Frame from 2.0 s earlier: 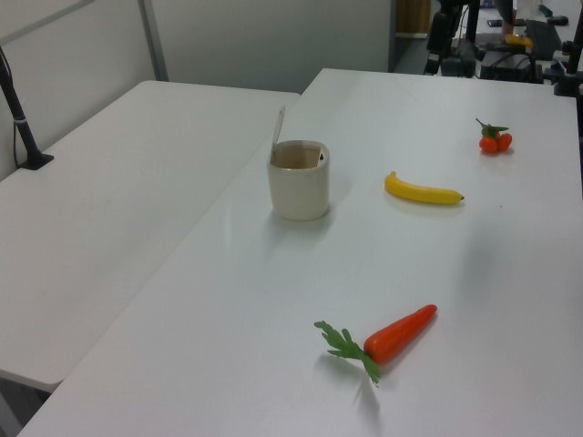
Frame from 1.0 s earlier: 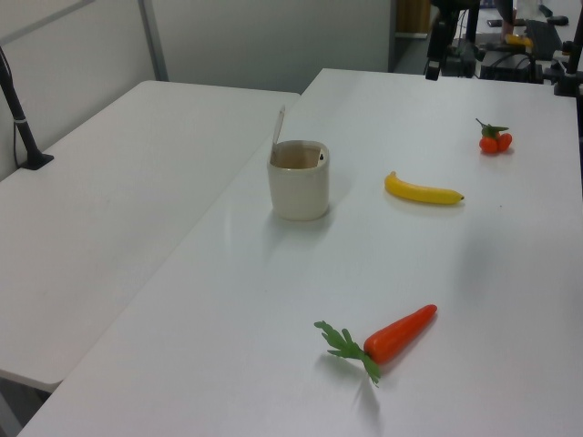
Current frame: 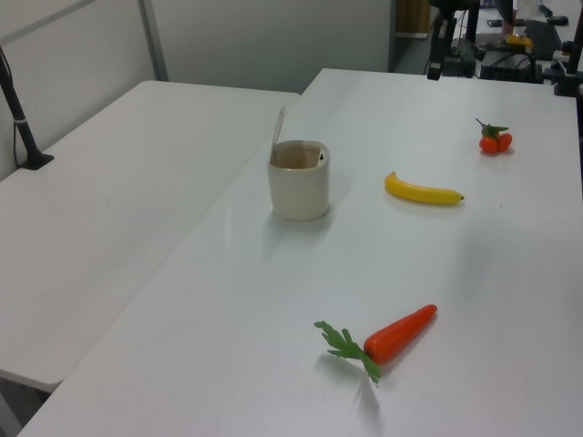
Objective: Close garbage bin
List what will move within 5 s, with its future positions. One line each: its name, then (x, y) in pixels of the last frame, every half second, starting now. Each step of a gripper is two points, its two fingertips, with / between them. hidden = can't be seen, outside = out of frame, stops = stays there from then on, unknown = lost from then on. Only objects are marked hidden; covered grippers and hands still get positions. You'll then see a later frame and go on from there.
gripper: (432, 80)/(432, 81) (426, 83)/(426, 83) (399, 75)/(399, 75) (359, 76)/(359, 76) (335, 80)/(335, 80) (302, 75)/(302, 75) (282, 79)/(282, 79) (273, 92)/(273, 92) (271, 104)/(271, 104) (274, 108)/(273, 108) (280, 111)/(280, 111)

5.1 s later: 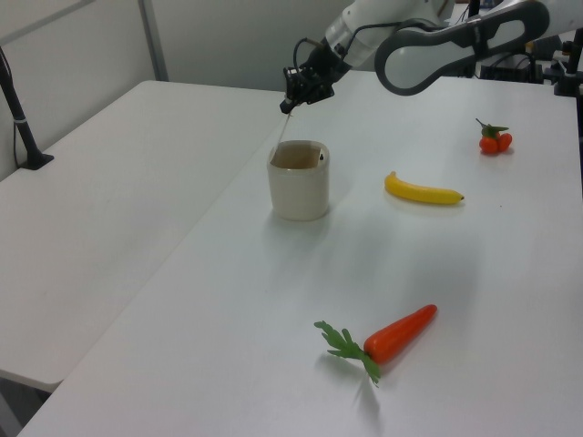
white garbage bin lid: (281, 136) (289, 143) (294, 148) (297, 154) stops
gripper: (283, 110)/(282, 110) (299, 120)/(298, 120) (306, 134)/(306, 134) (313, 145)/(313, 145) (316, 151)/(315, 151) (316, 152)/(316, 152) (317, 145)/(317, 145) (338, 118)/(337, 118) (389, 90)/(372, 94) (428, 71)/(398, 84) (429, 75)/(408, 90)

